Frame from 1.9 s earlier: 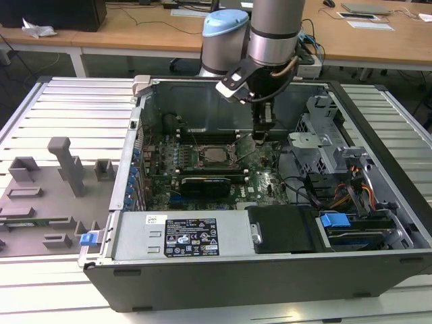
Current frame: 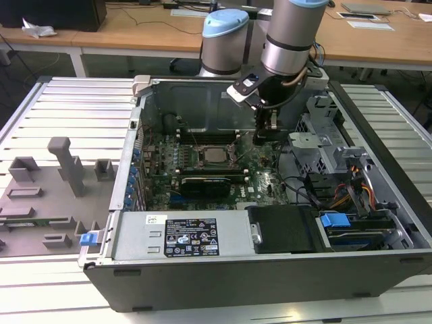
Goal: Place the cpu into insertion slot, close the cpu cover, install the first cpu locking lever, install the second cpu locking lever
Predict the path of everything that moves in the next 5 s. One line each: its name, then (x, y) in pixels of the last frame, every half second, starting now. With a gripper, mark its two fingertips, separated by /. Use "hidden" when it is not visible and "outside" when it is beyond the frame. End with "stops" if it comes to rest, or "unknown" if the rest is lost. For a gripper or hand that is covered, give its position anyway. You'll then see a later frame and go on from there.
metal CPU socket cover: (244, 147) (237, 146) (229, 147) (220, 152) (217, 155) stops
thin metal locking lever: (244, 155) (238, 155) (230, 156) (221, 162) (218, 165) stops
gripper: (258, 144)/(258, 143) (257, 143)/(257, 143) (242, 141)/(242, 141) (238, 141)/(238, 141) (235, 141)/(235, 141) (230, 142)/(230, 142) (225, 145)/(225, 145) (219, 149)/(219, 149) stops

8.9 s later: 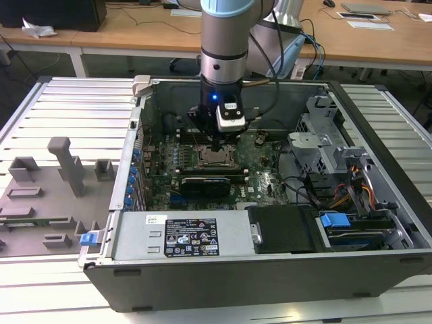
gripper: (217, 150)/(217, 150) (217, 150)/(217, 150) (217, 150)/(217, 150) (217, 151)/(217, 151) (216, 153)/(216, 153) (214, 153)/(213, 153) (211, 154)/(211, 154) (209, 155)/(209, 155) (208, 155)/(208, 155) stops

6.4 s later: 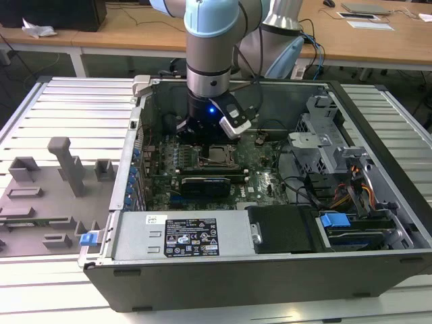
gripper: (206, 156)/(206, 156) (207, 155)/(207, 156) (207, 153)/(207, 153) (212, 153)/(212, 153) (216, 153)/(216, 153) (216, 151)/(216, 152) (217, 147)/(216, 147) stops

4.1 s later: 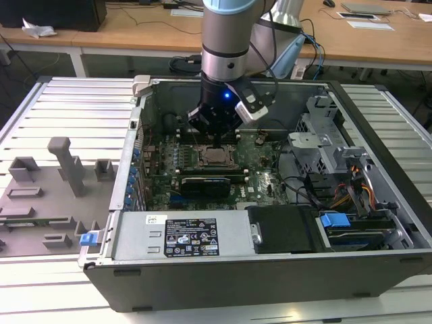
gripper: (217, 146)/(216, 146) (217, 146)/(216, 146) (217, 142)/(217, 142) (217, 141)/(217, 141) (211, 140)/(211, 140) (204, 140)/(204, 140) (197, 140)/(197, 140) (190, 139)/(190, 139) (187, 139)/(187, 139) stops

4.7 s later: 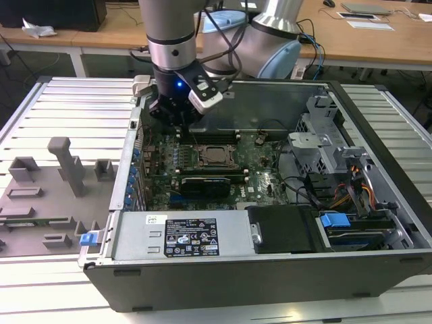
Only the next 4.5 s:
thin metal locking lever: (194, 138) (194, 138) (194, 138) (194, 138) (197, 137) (204, 138) (212, 140) stops
gripper: (187, 137)/(186, 137) (186, 135)/(185, 135) (185, 131)/(185, 131) (186, 128)/(185, 129) (193, 129)/(193, 129) (204, 130)/(204, 130) (212, 131)/(212, 131) (216, 131)/(215, 131) stops

